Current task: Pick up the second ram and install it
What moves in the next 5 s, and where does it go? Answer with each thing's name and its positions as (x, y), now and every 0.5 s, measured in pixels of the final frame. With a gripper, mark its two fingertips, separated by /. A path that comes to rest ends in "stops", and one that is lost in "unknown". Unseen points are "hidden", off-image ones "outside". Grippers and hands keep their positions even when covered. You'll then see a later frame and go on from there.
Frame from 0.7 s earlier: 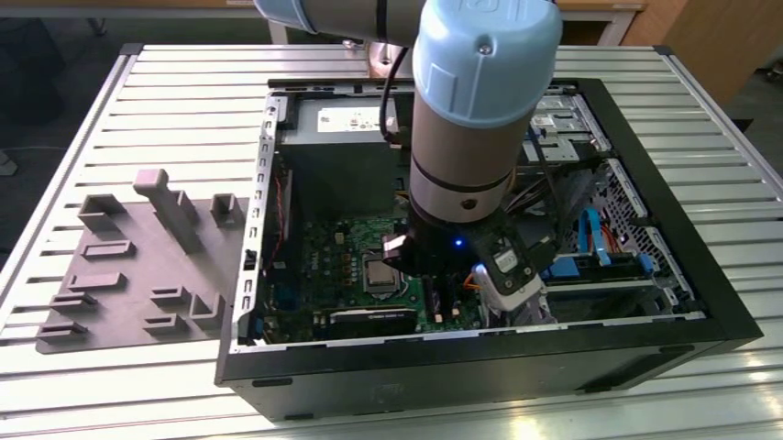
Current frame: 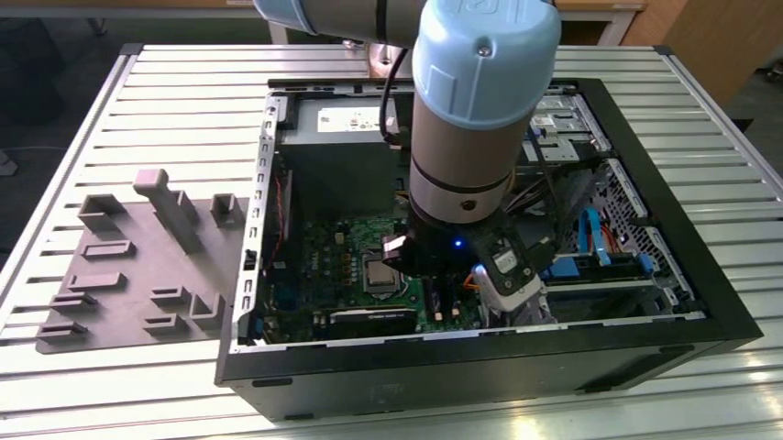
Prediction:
gripper: (439, 286)/(438, 286) (439, 286)/(438, 286) (439, 286)/(438, 286) (439, 286)/(438, 286) (439, 285)/(439, 285) (440, 281)/(440, 281) (441, 277)/(441, 277) (441, 277)/(441, 277) (441, 275)/(440, 275) (440, 271)/(439, 271) (439, 266)/(439, 266)

